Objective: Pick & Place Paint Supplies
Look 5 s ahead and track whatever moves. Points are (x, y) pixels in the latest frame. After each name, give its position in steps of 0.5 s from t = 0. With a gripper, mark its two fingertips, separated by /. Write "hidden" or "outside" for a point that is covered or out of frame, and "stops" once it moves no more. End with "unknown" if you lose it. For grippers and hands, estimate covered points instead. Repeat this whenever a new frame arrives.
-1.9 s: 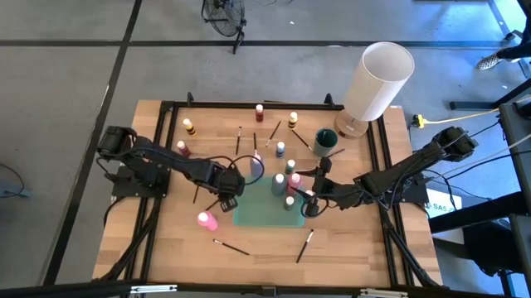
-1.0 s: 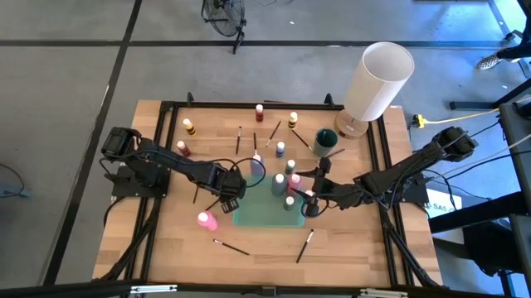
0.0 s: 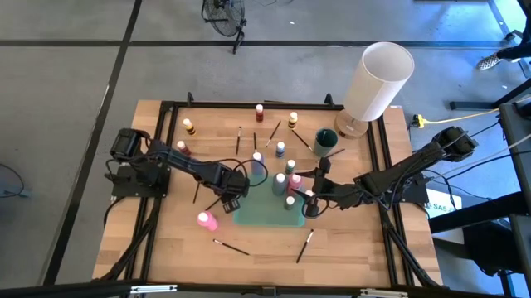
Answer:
black paintbrush: (221, 199) (221, 199) (221, 199) (219, 199) (213, 199) (211, 197) (208, 192) (207, 174) hidden hidden (282, 180)
robot's left gripper: (228, 189)/(230, 195) (228, 188)/(231, 194) (227, 190)/(230, 195) (227, 190)/(230, 195) (228, 193)/(228, 193) (228, 191)/(228, 191) (226, 187)/(226, 187) (221, 167)/(221, 167) (255, 160)/(255, 160) (281, 180)/(281, 180) (289, 177)/(289, 177)

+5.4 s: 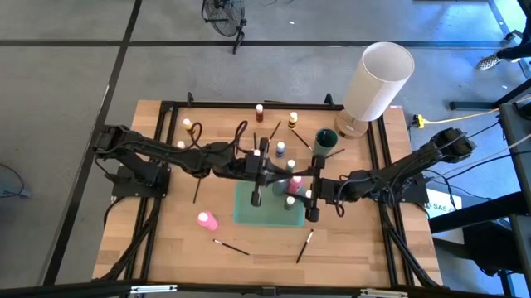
black paintbrush: (290, 179) (291, 180) (291, 182) (294, 182) (297, 182) (312, 180) (326, 168) (337, 152) (340, 146) (340, 139) (339, 135)
robot's left gripper: (293, 176)/(293, 176) (293, 177)/(293, 177) (293, 179)/(293, 180) (293, 176)/(292, 183) (286, 171)/(284, 182) (269, 155)/(269, 165) (253, 138)/(254, 147) (250, 131)/(250, 140) stops
robot's right gripper: (284, 193)/(286, 176) (285, 186)/(286, 177) (286, 181)/(286, 180) (285, 182)/(285, 181) (294, 178)/(295, 177) (313, 177)/(313, 176) (329, 161)/(330, 160) (340, 147)/(340, 147) (342, 140)/(342, 140) (343, 134)/(344, 134) (340, 129)/(341, 129)

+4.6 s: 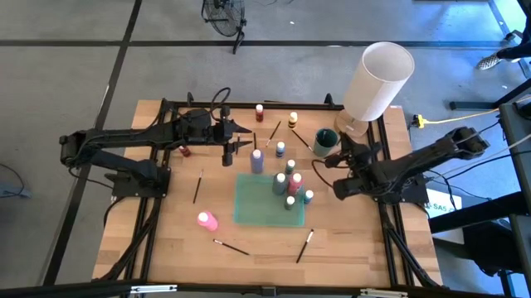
black paintbrush: (339, 137) (339, 135) (337, 135) (334, 135) (329, 134) (324, 134) (323, 136) (323, 141) stops
robot's left gripper: (252, 133)/(253, 142) (252, 134)/(252, 143) (252, 134)/(252, 143) (252, 135)/(252, 144) (251, 135)/(252, 144) (251, 139)/(251, 147) (250, 141)/(250, 150) (250, 141)/(250, 150) (250, 141)/(250, 150) (246, 143)/(245, 152) (233, 138)/(232, 147)
robot's right gripper: (342, 133)/(342, 133) (340, 129)/(341, 128) (337, 129)/(338, 129) (335, 129)/(335, 129) (331, 127)/(333, 126) (327, 127)/(329, 127) (324, 128)/(332, 126) (322, 129)/(332, 127) (314, 135)/(324, 130) (299, 186)/(303, 174) (299, 191)/(302, 179)

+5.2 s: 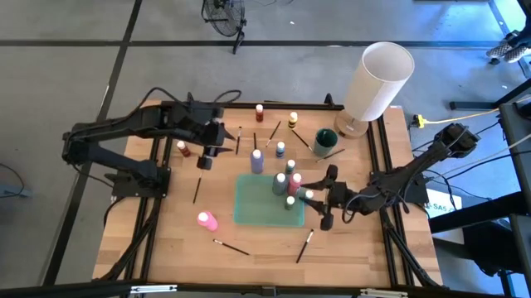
robot's left gripper: (235, 141)/(233, 150) (253, 143)/(250, 151) (256, 146)/(253, 154) (258, 148)/(255, 156) (263, 148)/(259, 158) (263, 145)/(258, 158) (261, 145)/(256, 158) (261, 147)/(256, 159) (261, 147)/(256, 159) stops
robot's right gripper: (299, 199)/(300, 187) (305, 223)/(303, 210) stops

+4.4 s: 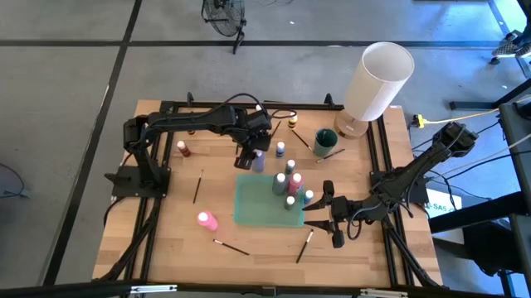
purple paint bottle: (258, 161) (256, 155) (254, 149) (245, 155) (255, 191) (268, 204) (275, 203) (278, 198) (280, 195) stops
robot's left gripper: (259, 149)/(257, 157) (258, 150)/(256, 156) (254, 143)/(253, 149) (242, 146)/(241, 153) (252, 180)/(249, 188) (273, 200)/(269, 206) (277, 197)/(275, 203) (279, 193)/(277, 199) (280, 187)/(277, 194) (281, 184)/(277, 195) (281, 183)/(277, 194)
robot's right gripper: (303, 222)/(302, 210) (303, 222)/(302, 210) (303, 222)/(302, 210) (303, 217)/(302, 205) (310, 228)/(308, 215) (318, 240)/(314, 226) (315, 265)/(311, 250) (314, 293)/(309, 276) outside/(312, 282) stops

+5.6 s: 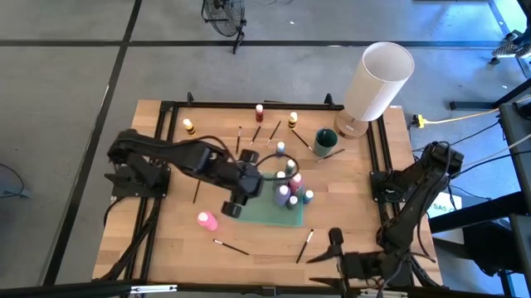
robot's left gripper: (259, 183)/(255, 195) (225, 187)/(222, 200) (215, 203)/(210, 216) (211, 210)/(205, 223) (205, 213)/(200, 226) (199, 219)/(194, 232) stops
robot's right gripper: (310, 278)/(307, 262) (307, 279)/(306, 266) (315, 258)/(319, 251) (315, 235)/(327, 231) (309, 237)/(325, 239) (306, 235)/(320, 238) (304, 232)/(318, 234) stops

